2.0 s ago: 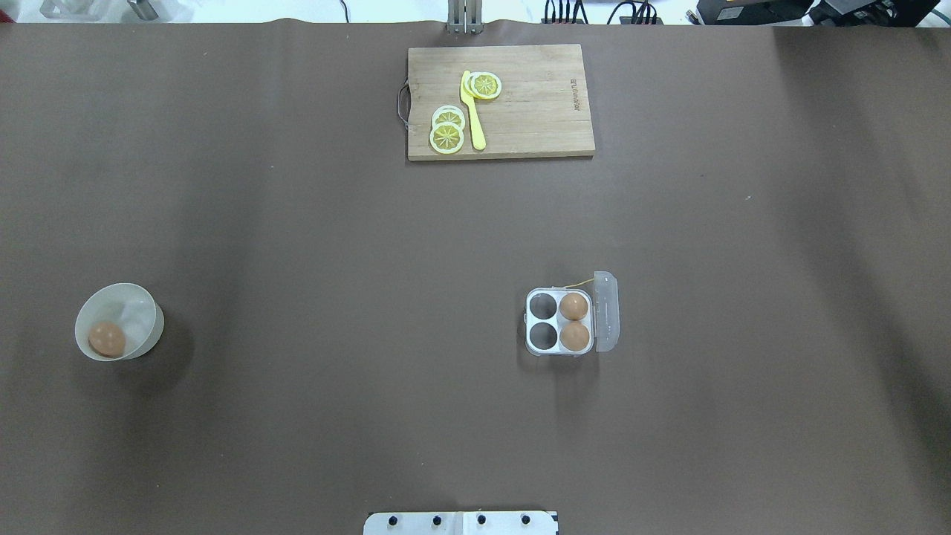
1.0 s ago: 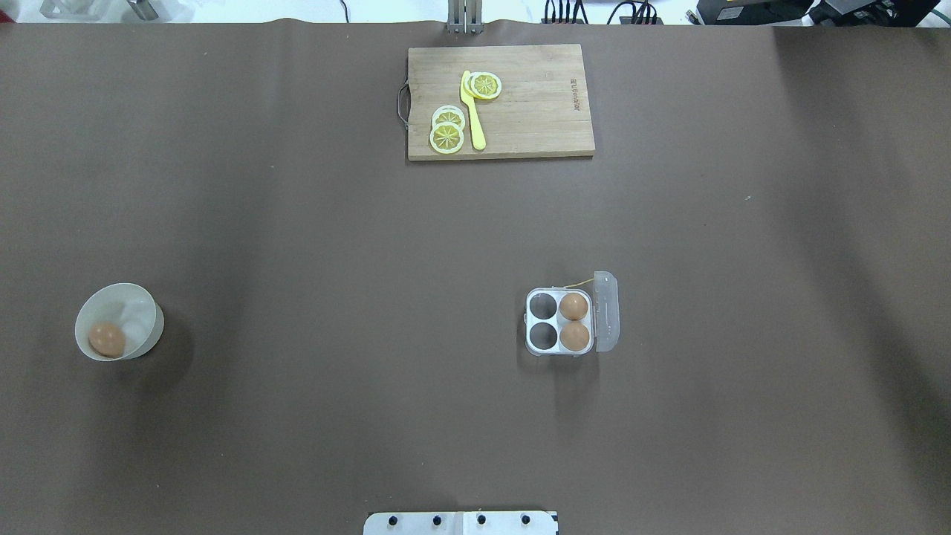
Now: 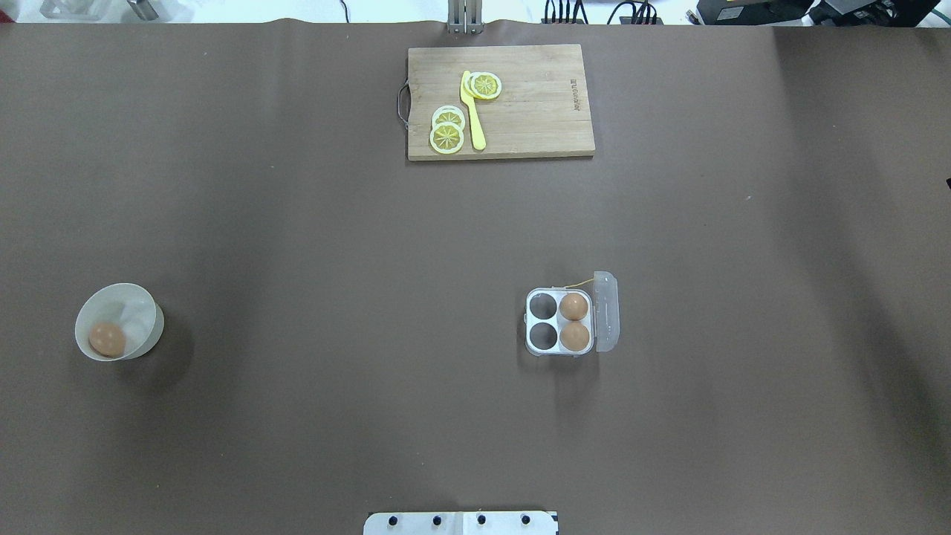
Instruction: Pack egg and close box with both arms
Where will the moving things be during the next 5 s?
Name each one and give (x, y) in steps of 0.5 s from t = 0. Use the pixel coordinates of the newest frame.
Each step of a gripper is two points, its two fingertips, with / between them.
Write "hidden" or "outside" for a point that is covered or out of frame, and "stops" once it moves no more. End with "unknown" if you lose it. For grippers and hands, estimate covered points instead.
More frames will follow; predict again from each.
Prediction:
robot's left gripper: outside outside outside (32, 271)/(91, 263) (55, 317)/(108, 315) (71, 325)/(112, 324) (80, 321)/(121, 319) (88, 325)/(128, 324) (96, 328)/(136, 328) (99, 328)/(139, 328) (105, 335)/(144, 335)
robot's right gripper: outside (911, 186)/outside (827, 194)/(886, 189) (801, 204)/(861, 200) stops

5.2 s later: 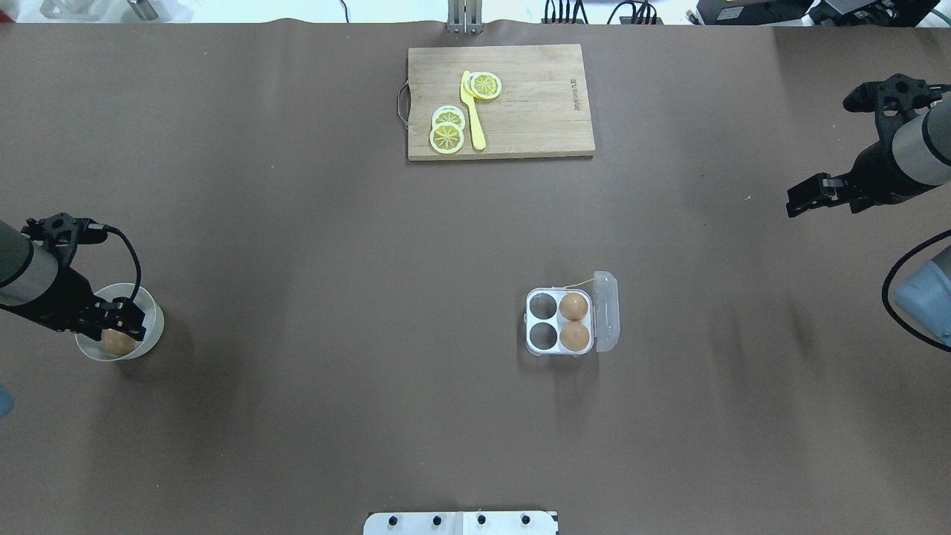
brown egg: (117, 340) (120, 340) (122, 336) (128, 316) (172, 270) (269, 252) (389, 254) (483, 292) (537, 309) (548, 313) (548, 321)
robot's left gripper: (106, 336)/(145, 336) (113, 338)/(141, 338) (114, 335)/(142, 336) (121, 318)/(148, 318) (155, 271)/(178, 275) (250, 222)/(269, 229) (387, 251)/(408, 262) (488, 298)/(509, 314) (544, 302)/(565, 319) (544, 309)/(565, 326) (543, 319)/(564, 336)

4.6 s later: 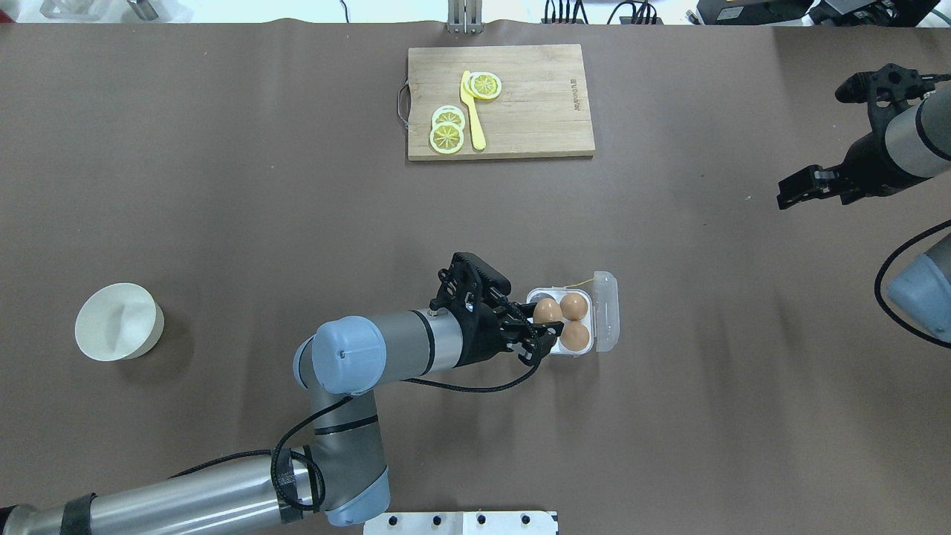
brown egg: (547, 314) (548, 324) (551, 325) (553, 324) (545, 335) stops
robot's left gripper: (543, 311)/(564, 327) (543, 321)/(565, 338) (545, 321)/(567, 338) (546, 319)/(568, 336) (543, 316)/(570, 337) (545, 313)/(575, 336) (560, 310)/(582, 320) (557, 283)/(557, 283) (463, 227)/(463, 227) (337, 170)/(337, 170) (316, 169)/(316, 169)
robot's right gripper: (788, 202)/(847, 196) (788, 202)/(847, 196) (788, 202)/(848, 196) (788, 202)/(848, 196) (788, 202)/(848, 197) (788, 202)/(848, 197) (783, 202)/(842, 197) (726, 207)/(784, 206) (668, 246)/(724, 248) (606, 289)/(655, 291) (575, 278)/(618, 283)

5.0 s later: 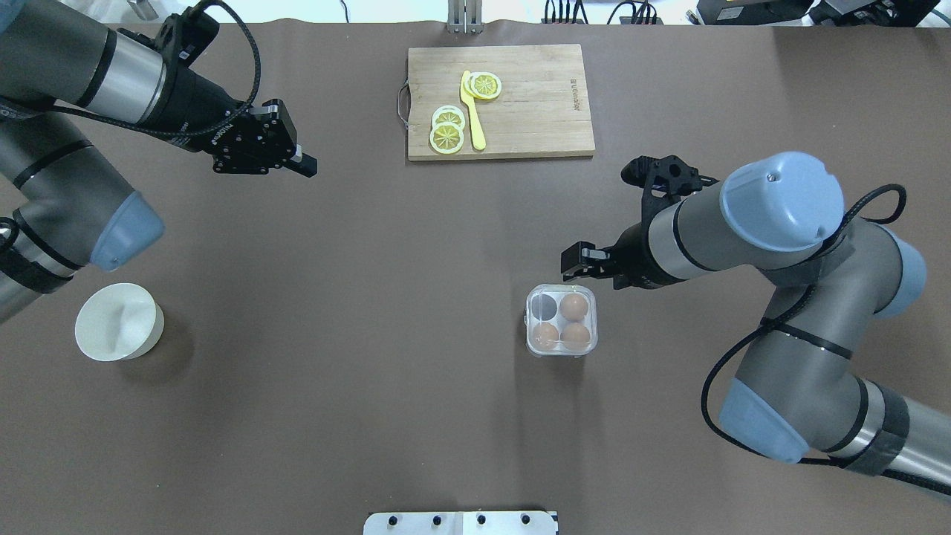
robot's left gripper: (315, 168)/(315, 168) (228, 133)/(228, 133) (96, 147)/(96, 146) outside outside outside outside outside outside outside outside
robot's right gripper: (579, 273)/(622, 278) (643, 222)/(691, 225) (721, 189)/(781, 183) (802, 157)/(866, 145) (891, 134)/outside (950, 141)/outside outside outside outside stops

